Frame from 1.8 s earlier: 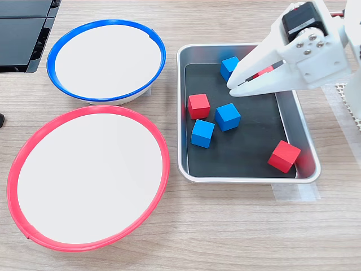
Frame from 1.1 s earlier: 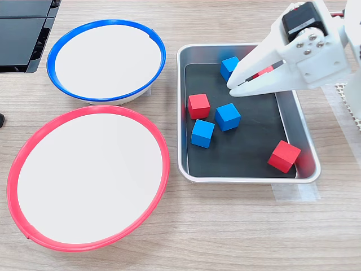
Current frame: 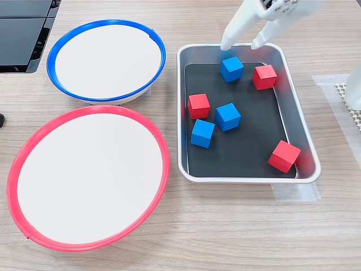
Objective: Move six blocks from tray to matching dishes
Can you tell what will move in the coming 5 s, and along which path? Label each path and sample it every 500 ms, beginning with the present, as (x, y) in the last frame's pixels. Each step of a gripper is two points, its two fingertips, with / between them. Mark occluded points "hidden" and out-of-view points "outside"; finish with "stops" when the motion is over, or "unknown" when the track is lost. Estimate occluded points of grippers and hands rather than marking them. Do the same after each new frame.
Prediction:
blue block: (232, 69) (232, 69) (186, 46) (122, 70) (102, 75) (97, 73) stops
blue block: (228, 117) (228, 117) (228, 117) (228, 117) (228, 117) (228, 117) (228, 118) (228, 119) (233, 120) (233, 120) (238, 115)
red block: (199, 106) (199, 106) (199, 106) (199, 106) (199, 106) (199, 106) (221, 100) (258, 91) stops
gripper: (250, 42)/(233, 42) (239, 57)/(227, 63) (208, 48)/(206, 49) (135, 55)/(122, 53) (203, 47)/(203, 47) (198, 85)/(194, 98) (197, 81)/(196, 94) (207, 89)/(207, 103) (249, 72)/(247, 86) (231, 98)/(226, 112) (232, 101)/(227, 114)

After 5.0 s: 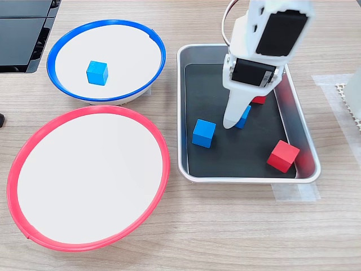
blue block: (97, 73) (97, 73) (97, 73) (90, 70) stops
blue block: (238, 115) (236, 103) (133, 45) (111, 71) hidden hidden hidden (110, 69) (109, 62) stops
blue block: (204, 133) (204, 133) (204, 133) (204, 133) (178, 136) (152, 138) (128, 132) (114, 96) (111, 80) (106, 81) (106, 81)
gripper: (232, 101)/(227, 114) (235, 96)/(234, 98) (142, 44)/(140, 44) (197, 79)/(196, 80) (208, 118)/(200, 133) (209, 110)/(208, 112) (137, 137)/(135, 137) (127, 68)/(125, 68) (148, 43)/(131, 44) (264, 103)/(263, 104) (279, 135)/(271, 149)

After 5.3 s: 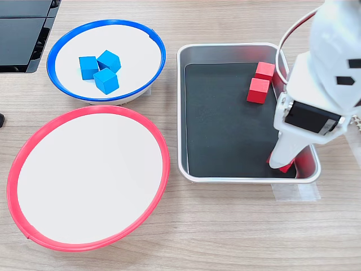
red block: (258, 91) (258, 91) (258, 91) (258, 91) (258, 91) (258, 89) (154, 114) (106, 170) (100, 182) stops
red block: (283, 156) (174, 106) (108, 132) (79, 178) (73, 187) stops
gripper: (277, 139)/(271, 153) (208, 101)/(206, 102) (128, 138)/(108, 142) (241, 50)/(241, 51) (256, 64)/(251, 71) (255, 72)/(251, 81) (196, 88)/(194, 89) (141, 148)/(119, 159) (250, 35)/(250, 35) (260, 40)/(254, 52) (261, 48)/(256, 61)

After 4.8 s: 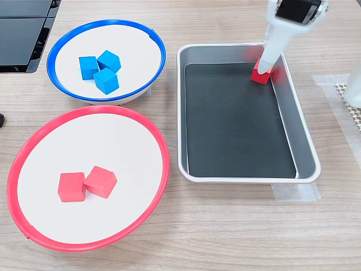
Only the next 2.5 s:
red block: (100, 182) (100, 182) (100, 182) (100, 175) stops
red block: (262, 71) (256, 75) (168, 134) (106, 191) (105, 197) (105, 197)
gripper: (263, 43)/(258, 57) (260, 57)/(256, 68) (155, 95)/(153, 95) (124, 153)/(99, 169) (204, 48)/(203, 48) (243, 84)/(242, 84)

